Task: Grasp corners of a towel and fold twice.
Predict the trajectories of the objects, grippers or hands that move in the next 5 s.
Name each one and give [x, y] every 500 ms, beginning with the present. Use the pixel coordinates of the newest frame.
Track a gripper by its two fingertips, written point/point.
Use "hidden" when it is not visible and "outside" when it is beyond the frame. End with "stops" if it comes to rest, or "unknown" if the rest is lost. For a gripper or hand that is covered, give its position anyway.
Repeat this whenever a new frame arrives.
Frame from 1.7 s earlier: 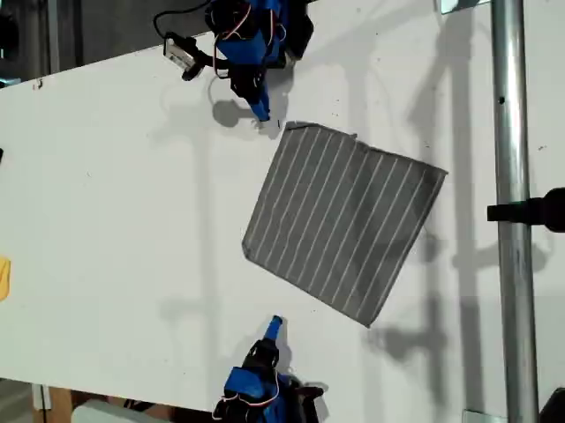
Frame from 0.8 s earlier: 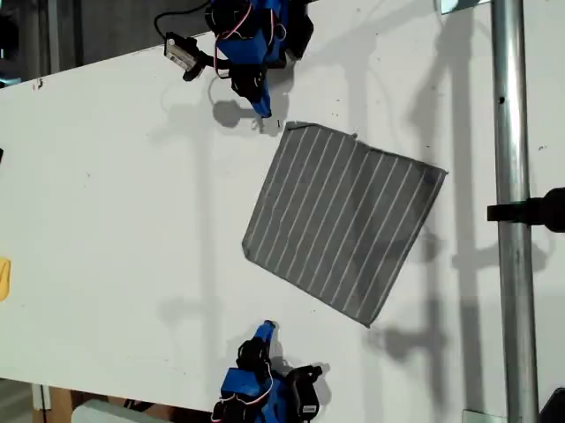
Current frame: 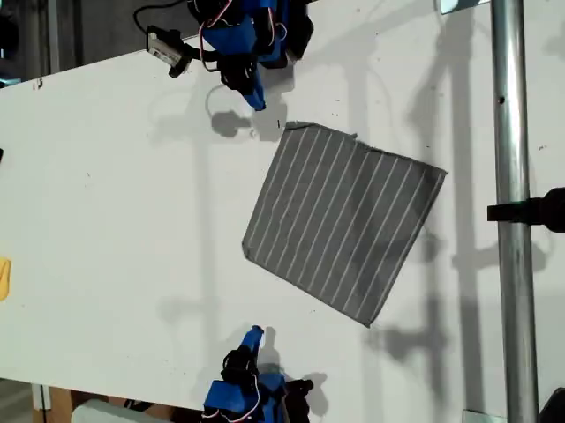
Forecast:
gray striped towel: [340, 220] [340, 220] [340, 220] [340, 220] [340, 220] [338, 220] [318, 218] [289, 222] [267, 234] [258, 239] [258, 239]
robot's left gripper: [259, 328]/[259, 328] [252, 311]/[252, 310] [268, 282]/[268, 282] [266, 257]/[266, 257] [263, 247]/[263, 247] [264, 248]/[264, 248] [253, 254]/[253, 254] [219, 273]/[219, 273] [198, 285]/[198, 285] [196, 293]/[196, 293] [272, 324]/[272, 324]
robot's right gripper: [258, 110]/[258, 109] [269, 125]/[269, 124] [292, 128]/[292, 128] [298, 130]/[298, 130] [299, 132]/[299, 132] [304, 142]/[304, 142] [278, 142]/[278, 142] [239, 145]/[239, 145] [202, 155]/[202, 154] [210, 132]/[210, 132] [274, 103]/[274, 103]

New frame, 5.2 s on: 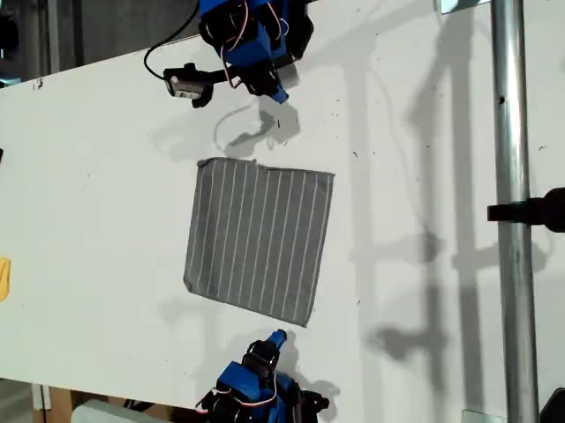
robot's left gripper: [281, 332]/[281, 332] [285, 338]/[285, 338] [286, 339]/[286, 339] [286, 339]/[286, 339] [287, 339]/[287, 339] [287, 339]/[287, 339] [286, 339]/[286, 339] [286, 339]/[286, 339] [281, 329]/[281, 329] [276, 303]/[299, 283] [275, 309]/[293, 289]
robot's right gripper: [279, 101]/[279, 101] [286, 140]/[286, 140] [299, 171]/[298, 169] [295, 170]/[281, 142] [303, 178]/[286, 155] [298, 177]/[288, 159] [308, 177]/[296, 160] [310, 178]/[306, 171] [310, 179]/[310, 179] stops

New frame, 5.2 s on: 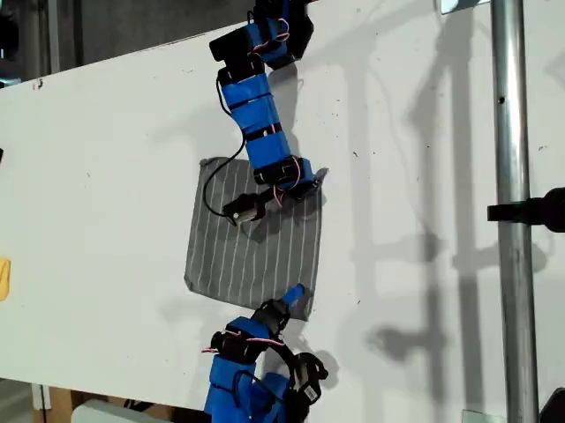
gray striped towel: [256, 236] [255, 236] [253, 234] [266, 232] [284, 229] [270, 224] [255, 221] [245, 219] stops
robot's left gripper: [282, 312]/[298, 293] [291, 315]/[305, 295] [295, 311]/[296, 309] [298, 311]/[299, 311] [329, 305]/[329, 304] [261, 282]/[262, 281] [210, 273]/[210, 273] [226, 276]/[226, 275] [244, 276]/[244, 276] [236, 289]/[244, 272] [233, 323]/[236, 305]
robot's right gripper: [311, 180]/[311, 180] [310, 179]/[310, 178] [310, 178]/[309, 177] [315, 180]/[315, 180] [348, 172]/[348, 172] [275, 174]/[275, 174] [215, 163]/[214, 163] [243, 161]/[243, 161] [258, 161]/[258, 161] [257, 146]/[251, 132] [251, 105]/[251, 87]

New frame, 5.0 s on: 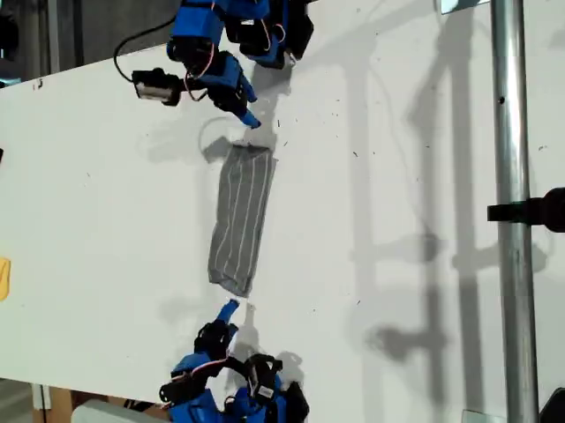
gray striped towel: [241, 219] [241, 219] [241, 219] [241, 219] [240, 221] [239, 224] [243, 203] [249, 186] [254, 181] [255, 189] [255, 193]
robot's left gripper: [233, 323]/[236, 305] [262, 322]/[261, 318] [275, 323]/[275, 322] stops
robot's right gripper: [251, 105]/[251, 87] [276, 106]/[281, 92] [275, 108]/[281, 91] [255, 120]/[260, 97] [250, 143]/[254, 118] [249, 163]/[254, 140] [245, 161]/[246, 158] [250, 100]/[250, 99] [253, 169]/[253, 167] [217, 204]/[217, 177] [190, 137]/[194, 127]

